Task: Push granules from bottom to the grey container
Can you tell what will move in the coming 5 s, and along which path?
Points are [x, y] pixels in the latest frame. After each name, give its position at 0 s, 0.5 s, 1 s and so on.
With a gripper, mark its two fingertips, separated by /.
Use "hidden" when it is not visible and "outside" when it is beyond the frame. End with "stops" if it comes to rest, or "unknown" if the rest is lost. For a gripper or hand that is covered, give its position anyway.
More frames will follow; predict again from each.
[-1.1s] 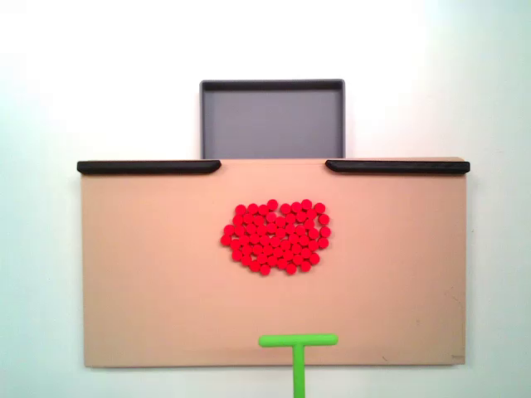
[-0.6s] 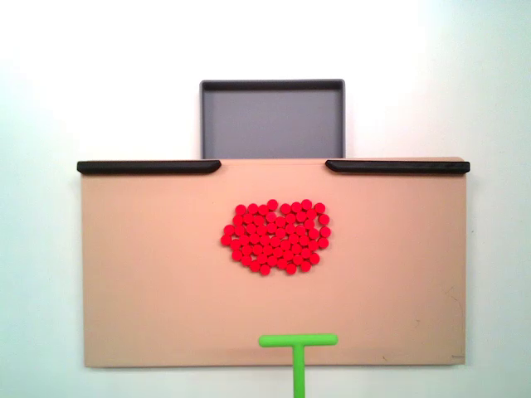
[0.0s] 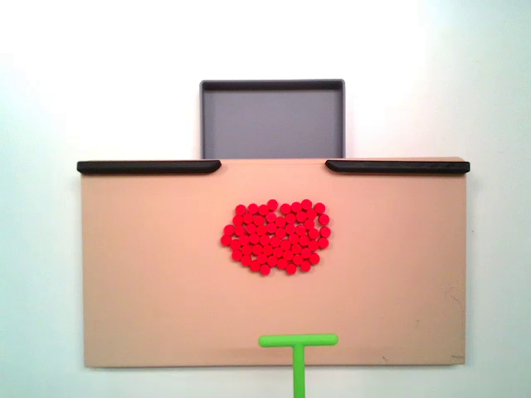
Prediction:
green T-shaped pusher with brown handle: [299, 365] [300, 366] [298, 366] [297, 366] [294, 366] [296, 378] [295, 374] [289, 354] [283, 335] [281, 318] [282, 305]
black robot gripper: outside outside outside outside outside outside outside outside [264, 352]/[300, 352] [264, 344]/[301, 344] [265, 329]/[301, 329]

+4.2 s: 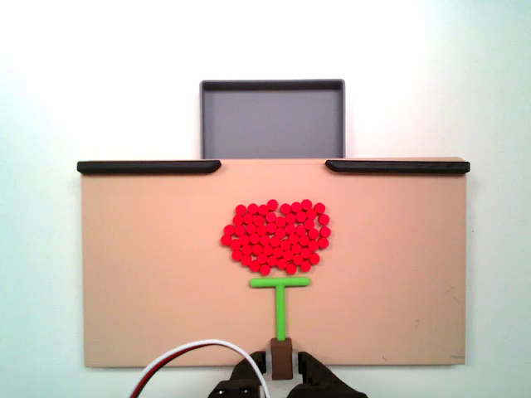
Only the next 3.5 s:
green T-shaped pusher with brown handle: [281, 327] [282, 313] [282, 299] [282, 285] [281, 317] [280, 348] [279, 369] [280, 368]
pile of red granules: [276, 236] [276, 231] [276, 225] [276, 219] stops
black robot gripper: [264, 352]/[300, 352] [264, 338]/[301, 338] [265, 324]/[301, 324] [265, 309]/[301, 309] [263, 349]/[304, 349] [261, 373]/[305, 372] outside outside

